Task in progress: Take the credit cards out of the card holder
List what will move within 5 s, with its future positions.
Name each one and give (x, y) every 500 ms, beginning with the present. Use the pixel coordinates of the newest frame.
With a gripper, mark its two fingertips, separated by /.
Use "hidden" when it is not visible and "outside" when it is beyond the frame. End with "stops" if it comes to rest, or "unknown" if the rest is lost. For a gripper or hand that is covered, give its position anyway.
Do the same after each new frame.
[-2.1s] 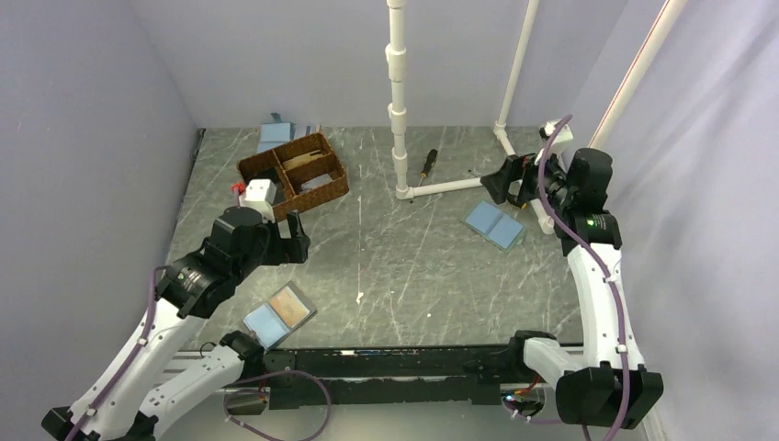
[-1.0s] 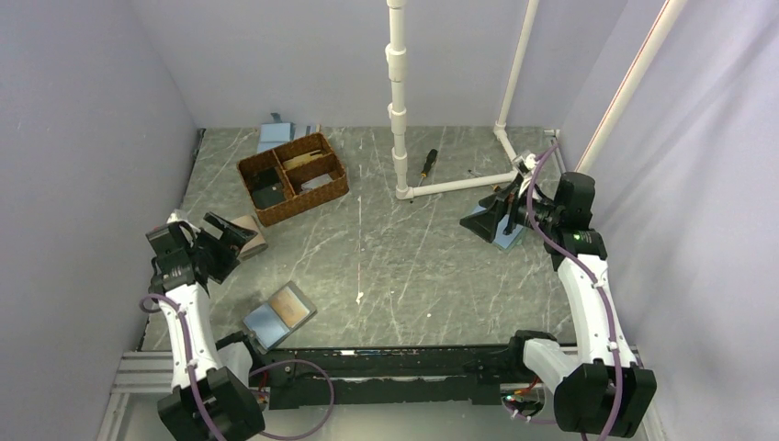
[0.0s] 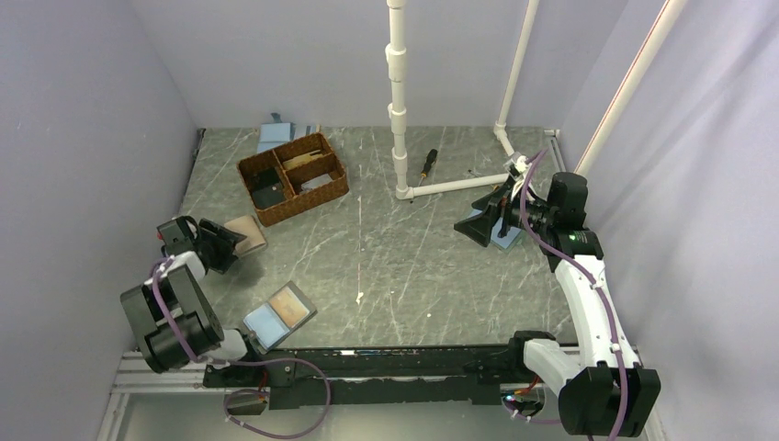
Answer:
tan card holder: (247, 236) (248, 233) (241, 233) (303, 239) (365, 246) (377, 255) stops
left gripper: (237, 257)/(248, 236) (240, 243)/(242, 236) (233, 233)/(234, 229) (295, 237)/(297, 233) (359, 242)/(362, 237) (379, 252)/(384, 250) (381, 264)/(397, 269) (375, 264)/(383, 247) (365, 258)/(352, 220) (358, 258)/(335, 224) (357, 261)/(332, 227)
right gripper: (454, 225)/(486, 246) (454, 227)/(486, 247) (454, 227)/(486, 247) (453, 228)/(484, 247) (452, 229)/(483, 247) (452, 230)/(483, 247) (452, 231)/(483, 247) (446, 239)/(476, 253) (415, 248)/(439, 256) (379, 248)/(398, 257) (365, 246)/(384, 261)

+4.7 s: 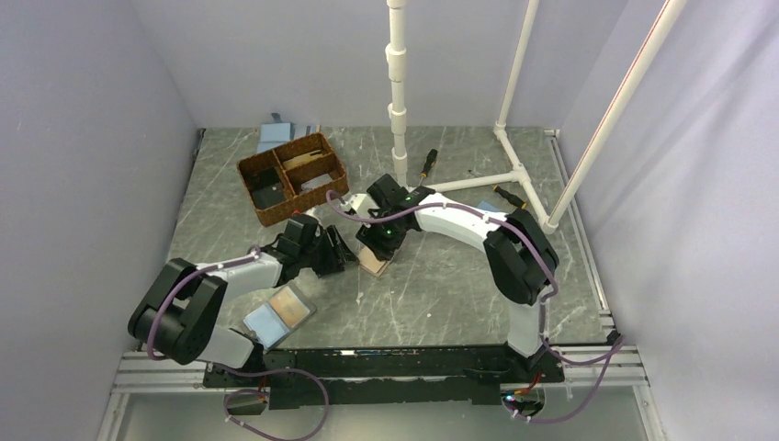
tan card holder: (377, 255) (377, 255) (377, 255) (384, 261) (395, 261) (395, 262) (394, 261) (387, 268) stops
left gripper: (358, 261)/(333, 227) (357, 262)/(331, 228) (355, 268)/(326, 235) (360, 270)/(327, 239) (366, 269)/(334, 237) (378, 273)/(357, 242) (374, 270)/(364, 255) (365, 277)/(361, 271) (361, 285)/(357, 280) stops
right gripper: (368, 245)/(386, 259) (363, 247)/(383, 262) (378, 252)/(386, 256) (390, 256)/(395, 258) (397, 253)/(401, 253) (396, 256)/(401, 256) (397, 257)/(402, 256) (404, 261)/(409, 260) (411, 265)/(415, 264) (417, 259)/(422, 259) (420, 251)/(426, 250)

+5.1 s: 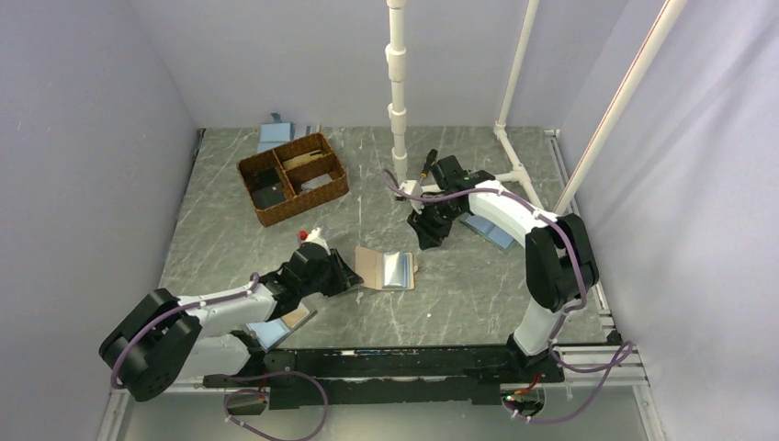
left gripper: (363, 283)/(358, 277) (367, 269)/(337, 244) (387, 266)/(354, 233) (395, 272)/(375, 235) (397, 275)/(385, 238) (397, 276)/(385, 238) (387, 278)/(378, 246) (377, 283)/(374, 274) stops
right gripper: (421, 249)/(427, 247) (409, 249)/(415, 247) (406, 249)/(412, 248) (405, 251)/(411, 250) (401, 256)/(408, 254) (394, 262)/(406, 258) (390, 267)/(400, 263) (396, 263)/(401, 261) stops

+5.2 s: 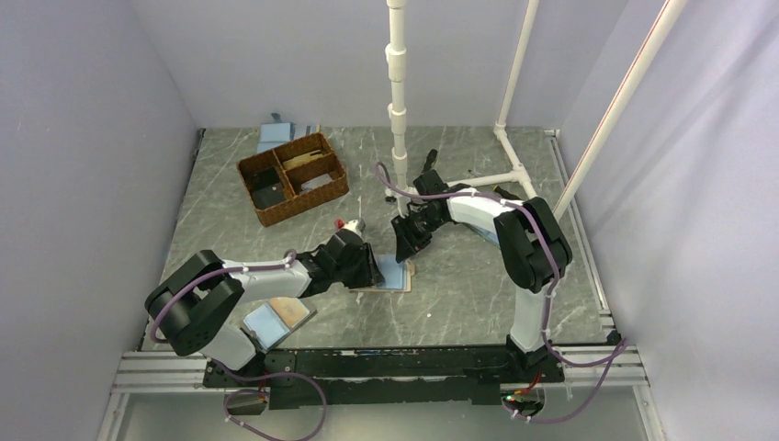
left gripper: (383, 281)/(376, 268) (387, 282)/(376, 258) (393, 279)/(377, 244) (391, 279)/(381, 260) (387, 280)/(382, 273) (390, 279)/(381, 260) (395, 277)/(380, 243) (393, 278)/(382, 255) (391, 278)/(385, 267) (390, 279)/(385, 272) (394, 277)/(382, 255)

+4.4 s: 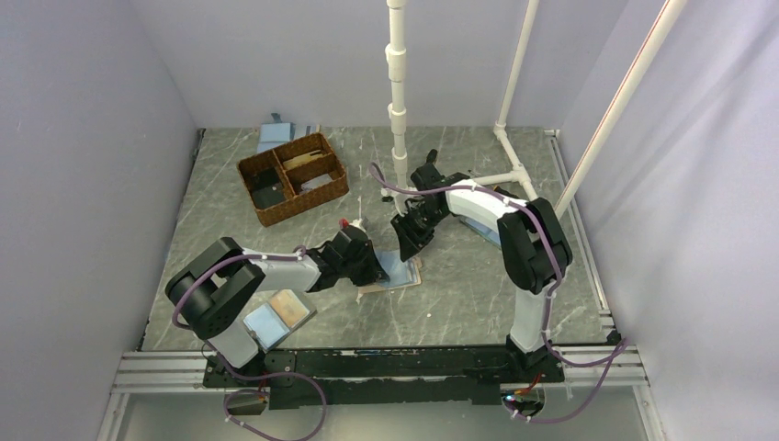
tan card holder: (388, 270) (388, 270) (388, 270) (389, 270) (389, 269) (387, 271) (379, 274) (370, 276) stops
left gripper: (389, 279)/(386, 274) (394, 277)/(382, 257) (398, 275)/(379, 240) (398, 276)/(382, 249) (392, 279)/(388, 273) (391, 280)/(382, 268) (389, 279)/(372, 251) (384, 279)/(366, 242) (377, 280)/(362, 244) (367, 286)/(363, 275) (364, 283)/(356, 270)
right gripper: (402, 261)/(407, 259) (398, 265)/(407, 268) (394, 269)/(407, 276) (393, 267)/(403, 274) (390, 263)/(395, 264) (393, 260)/(398, 259) (388, 267)/(394, 266) (379, 268)/(385, 268) (372, 266)/(378, 267) (362, 275)/(368, 274) (367, 270)/(373, 270)

